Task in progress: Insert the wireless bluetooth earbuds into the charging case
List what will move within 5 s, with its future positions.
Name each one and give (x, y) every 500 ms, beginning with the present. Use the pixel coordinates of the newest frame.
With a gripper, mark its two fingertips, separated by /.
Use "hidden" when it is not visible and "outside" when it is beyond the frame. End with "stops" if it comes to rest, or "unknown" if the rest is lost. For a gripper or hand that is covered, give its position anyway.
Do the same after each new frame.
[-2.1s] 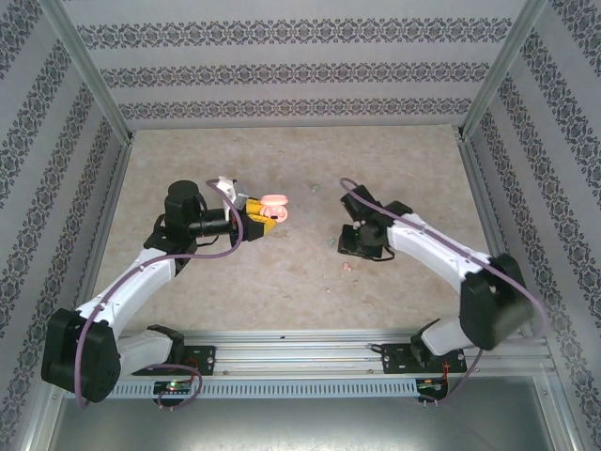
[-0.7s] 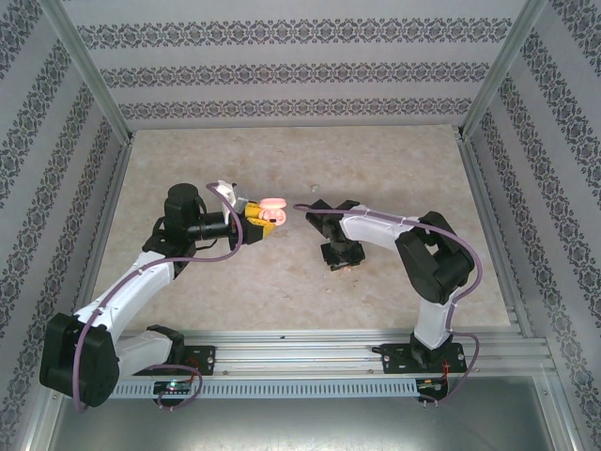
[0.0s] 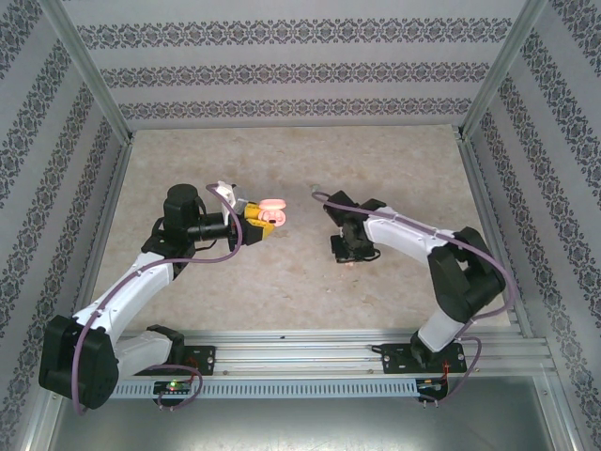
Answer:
pink earbud: (351, 263) hidden hidden (277, 222) (276, 221) hidden hidden hidden hidden hidden hidden
robot's right gripper: (344, 259)/(349, 259) (318, 219)/(320, 219) (283, 214)/(284, 213) (275, 216)/(276, 215) (274, 216)/(276, 215) (274, 214)/(277, 213) (274, 211)/(278, 210) (271, 212)/(281, 208) (269, 210)/(282, 206) stops

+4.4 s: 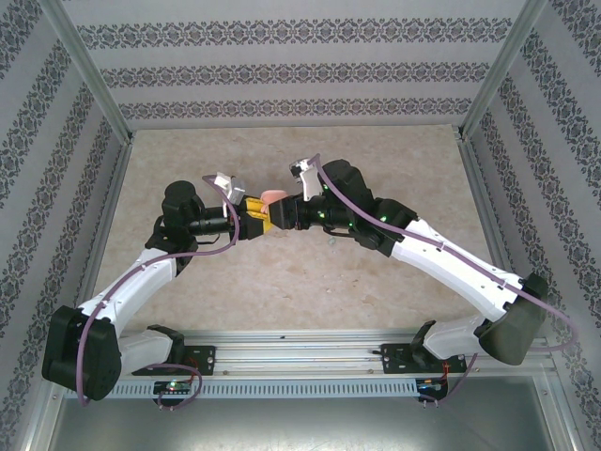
pink charging case: (273, 205) (273, 205) (273, 205) (274, 205) (276, 205) (278, 204) (280, 201) (279, 199) (280, 197) (292, 198) (295, 199)
robot's left gripper: (273, 210)/(274, 218) (273, 210)/(275, 218) (273, 210)/(275, 219) (274, 213)/(275, 221) (274, 212)/(275, 221) (277, 206)/(278, 215) (278, 201)/(279, 209) (279, 197)/(280, 204) (278, 193)/(280, 207) (259, 184)/(266, 203) (231, 186)/(248, 196)
robot's right gripper: (269, 209)/(282, 205) (270, 208)/(283, 204) (270, 208)/(284, 203) (277, 201)/(292, 196) (284, 189)/(301, 188) (287, 186)/(300, 195) (281, 191)/(291, 201) (275, 189)/(280, 198) (277, 190)/(280, 196) (286, 190)/(289, 196) (297, 193)/(302, 198)

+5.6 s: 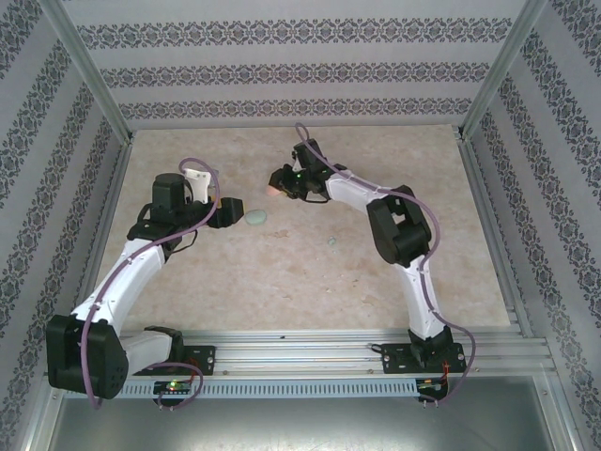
mint green charging case: (255, 217) (255, 217) (255, 217) (255, 217) (255, 217) (256, 217) (256, 218) (267, 223) (278, 229) (286, 233) (286, 231)
robot's left gripper: (223, 201)/(243, 204) (221, 205)/(242, 208) (231, 207)/(248, 214) (240, 200)/(254, 215) (250, 213)/(260, 229) (253, 218)/(260, 232) (258, 228)/(262, 237) (271, 236)/(274, 245) (282, 233)/(285, 242) stops
robot's right gripper: (271, 184)/(277, 188) (265, 186)/(275, 191) (273, 187)/(288, 193) (297, 212)/(313, 218) (308, 213)/(324, 218) (310, 214)/(326, 219) (317, 218)/(333, 224) (302, 221)/(316, 228) (288, 220)/(301, 229) (286, 223)/(294, 230) (282, 226)/(288, 231)

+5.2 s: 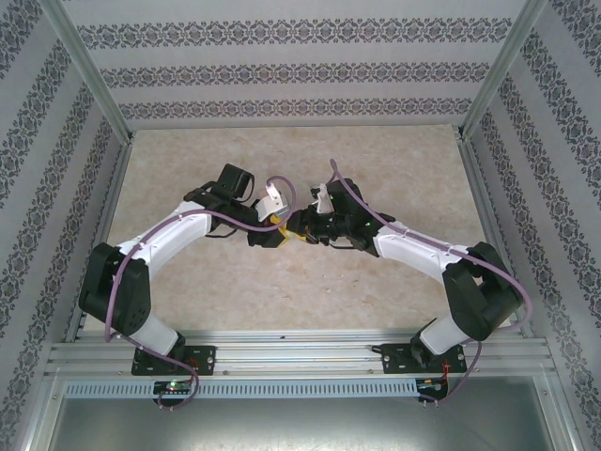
mint green charging case: (286, 230) (283, 218) (278, 205) (276, 198) (277, 198) (277, 198) (273, 197) (265, 204) (263, 216) (262, 222) (260, 222)
robot's left gripper: (284, 229)/(287, 238) (271, 212)/(278, 229) (279, 197)/(284, 213) (282, 194)/(284, 207) (280, 194)/(282, 207) (280, 195)/(282, 206) (275, 194)/(277, 203) (266, 204)/(267, 214) (264, 220)/(264, 231) stops
robot's right gripper: (283, 228)/(288, 231) (287, 209)/(290, 214) (279, 196)/(281, 202) (277, 192)/(279, 198) (279, 195)/(280, 201) (279, 194)/(280, 200) (283, 188)/(287, 203) (295, 202)/(309, 192) (276, 238)/(287, 214) (268, 230)/(274, 216) (264, 232)/(270, 216)

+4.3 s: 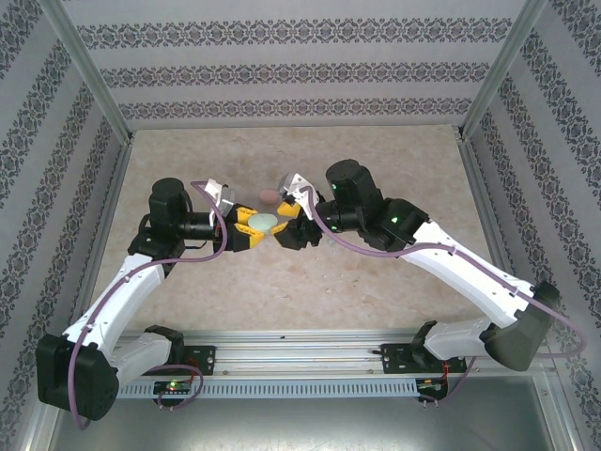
robot's right gripper: (271, 232)/(279, 213) (264, 233)/(271, 215) (264, 229)/(268, 217) (265, 215)/(270, 209) (264, 209)/(270, 202) (271, 191)/(280, 187) (279, 186)/(291, 182) (277, 215)/(291, 201) (264, 223)/(277, 202) (265, 212)/(276, 197) (262, 205)/(272, 194)

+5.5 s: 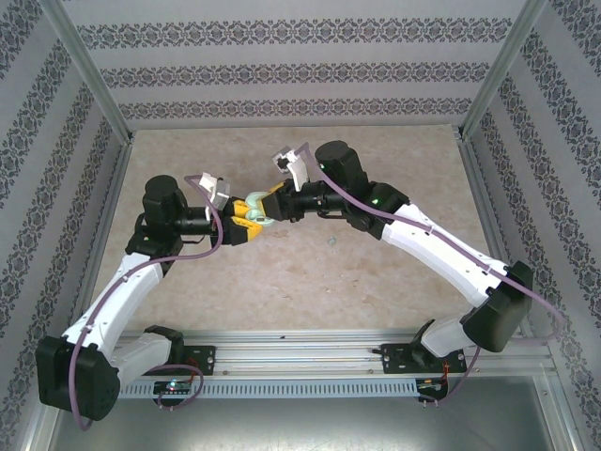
robot's right gripper: (259, 203)/(264, 198) (257, 204)/(268, 197) (262, 202)/(274, 193) (262, 203)/(275, 193) (264, 197)/(278, 186) (262, 193)/(277, 183) (264, 192)/(278, 183) (273, 201)/(286, 188) (265, 205)/(279, 191) (315, 166)/(333, 170) (311, 177)/(325, 182)

